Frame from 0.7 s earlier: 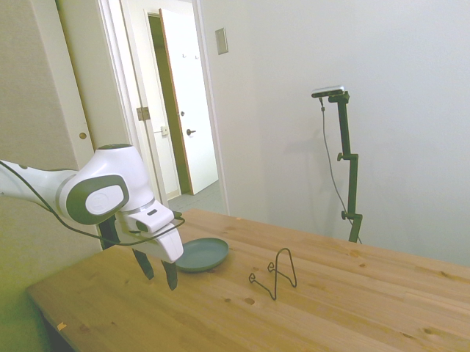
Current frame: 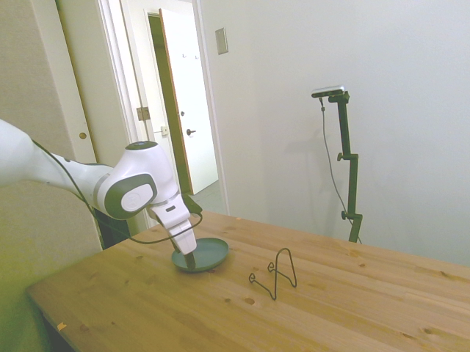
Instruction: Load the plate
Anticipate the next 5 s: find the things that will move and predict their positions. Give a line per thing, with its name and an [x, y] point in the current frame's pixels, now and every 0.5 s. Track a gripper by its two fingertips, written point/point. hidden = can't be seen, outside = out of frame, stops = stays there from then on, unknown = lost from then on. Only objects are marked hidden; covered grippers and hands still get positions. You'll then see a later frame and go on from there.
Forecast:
teal plate: [200, 254] [200, 254] [200, 254] [200, 254] [200, 254] [200, 254] [200, 254] [199, 256] [205, 249] [224, 236] [241, 233]
gripper: [191, 266]/[180, 250] [205, 263]/[195, 245] [215, 268]/[205, 248] [214, 273]/[204, 253] [212, 275]/[202, 255] [209, 274]/[199, 255] [206, 272]/[200, 260] [206, 270]/[204, 266] [214, 256]/[214, 256] [226, 231]/[226, 231] [244, 223]/[244, 223]

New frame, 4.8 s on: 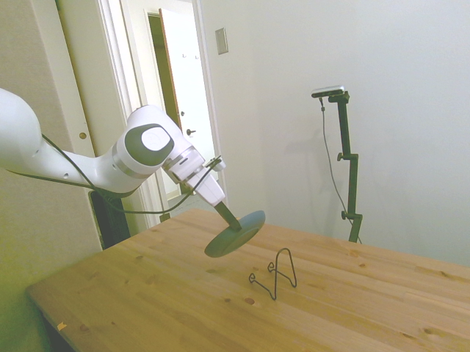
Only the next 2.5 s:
teal plate: [235, 234] [249, 231] [263, 228] [272, 237] [273, 243] [274, 247]
gripper: [239, 226]/[239, 226] [246, 211]/[246, 211] [259, 208]/[259, 208] [268, 216]/[268, 216] [267, 220]/[267, 220] [269, 226]/[269, 226]

